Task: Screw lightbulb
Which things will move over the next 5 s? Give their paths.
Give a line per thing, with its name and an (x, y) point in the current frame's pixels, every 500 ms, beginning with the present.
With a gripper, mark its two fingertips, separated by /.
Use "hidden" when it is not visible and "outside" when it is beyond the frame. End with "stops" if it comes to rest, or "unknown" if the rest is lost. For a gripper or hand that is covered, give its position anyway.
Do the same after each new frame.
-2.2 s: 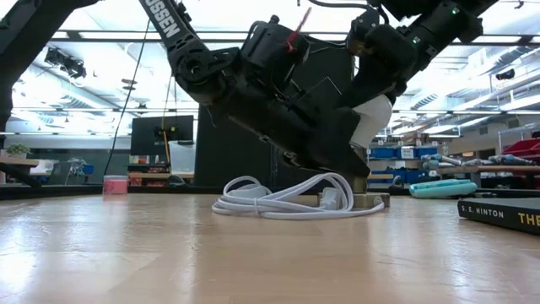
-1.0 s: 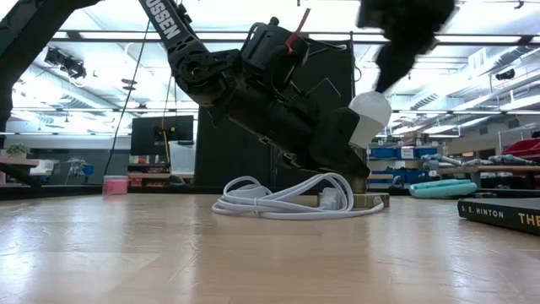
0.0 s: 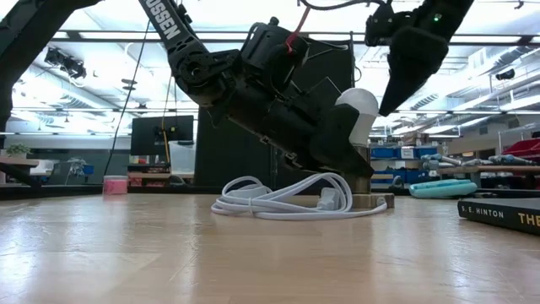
robot's right gripper: (381, 114)/(383, 115) (394, 110)/(394, 114) (385, 131)/(393, 135) (366, 117)/(378, 127) (352, 124)/(357, 132) (346, 122)/(343, 128) (346, 126)/(345, 131) (348, 127)/(346, 131) (364, 133)/(358, 139) (368, 109)/(359, 117) (369, 124)/(347, 123)

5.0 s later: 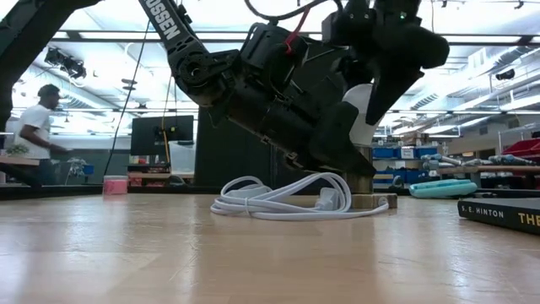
robot's left gripper: (360, 181)/(373, 180) (363, 181)/(376, 179) (371, 183)/(380, 181) (371, 182)/(381, 179) (368, 181)/(379, 178) (365, 181)/(378, 177) (363, 181)/(377, 177) (364, 176)/(382, 173) (355, 179)/(373, 177) (340, 175)/(355, 174) (344, 175)/(357, 173)
robot's right gripper: (369, 124)/(347, 123) (377, 130)/(345, 126) (380, 128)/(341, 123) (381, 126)/(345, 123) (379, 125)/(346, 123) (376, 125)/(350, 124) (365, 124)/(350, 126) (363, 124)/(350, 126) (359, 123)/(347, 125) (349, 121)/(338, 125) (352, 134)/(340, 136)

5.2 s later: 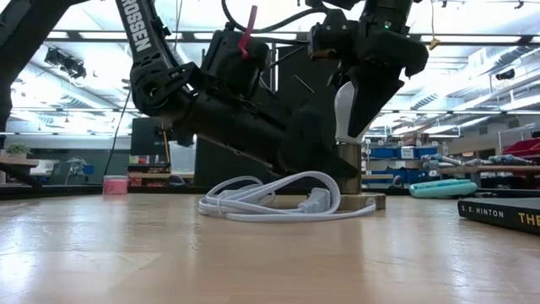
white lightbulb: (352, 113) (350, 107) (347, 104) (335, 100) (338, 107) (344, 112) (345, 113) (343, 114) stops
robot's right gripper: (352, 135)/(341, 137) (346, 126)/(335, 130) (345, 125)/(332, 131) (338, 123)/(324, 129) (339, 133)/(325, 136) (345, 137)/(333, 140) (339, 135)/(328, 139) (330, 137)/(331, 141) (323, 137)/(335, 141) (320, 133)/(330, 144) (317, 110)/(326, 122)

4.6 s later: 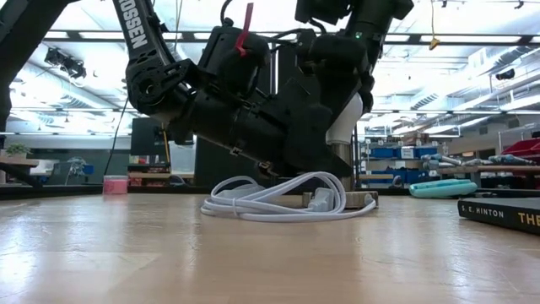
white lightbulb: (340, 116) (340, 115) (340, 115) (344, 114) (353, 113) (354, 113) (353, 113) (352, 111) (351, 106) stops
metal lamp socket base: (338, 183) (339, 183) (339, 183) (344, 183) (349, 183) stops
robot's left gripper: (337, 175)/(351, 173) (337, 176)/(350, 173) (338, 176)/(351, 173) (345, 176)/(357, 174) (348, 177)/(358, 176) stops
robot's right gripper: (320, 131)/(331, 143) (318, 107)/(326, 119) (340, 110)/(327, 118) (352, 114)/(323, 118) (364, 133)/(328, 136) (367, 134)/(328, 135) (363, 136)/(326, 134) (365, 139)/(327, 135) (358, 132)/(319, 126) (357, 131)/(321, 129) (353, 130)/(318, 131)

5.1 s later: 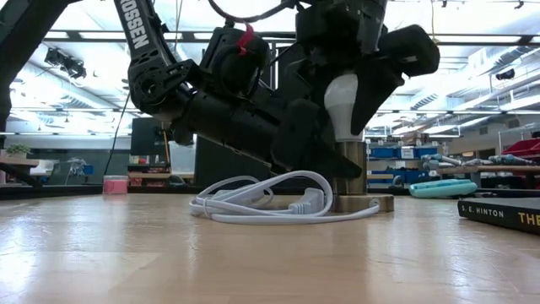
robot's right gripper: (355, 134)/(320, 135) (346, 135)/(322, 138) (330, 137)/(325, 141) (319, 136)/(332, 142) (319, 129)/(333, 139) (316, 119)/(330, 131) (316, 97)/(330, 110) (331, 60)/(332, 77) (392, 83)/(363, 90) (388, 119)/(349, 119) (376, 117)/(330, 113)

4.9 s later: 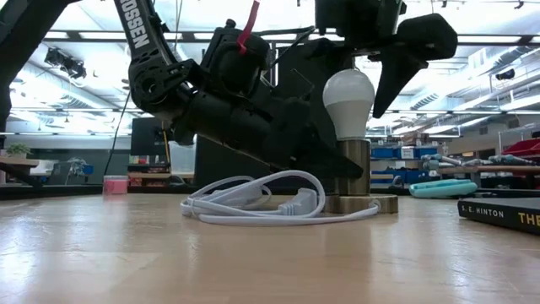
robot's right gripper: (376, 117)/(332, 114) (377, 114)/(329, 111) (375, 114)/(328, 111) (371, 140)/(324, 133) (365, 139)/(324, 133) (366, 138)/(327, 134) (367, 128)/(328, 128) (367, 127)/(328, 127) (363, 127)/(330, 128) (361, 126)/(330, 128) (351, 126)/(334, 132)

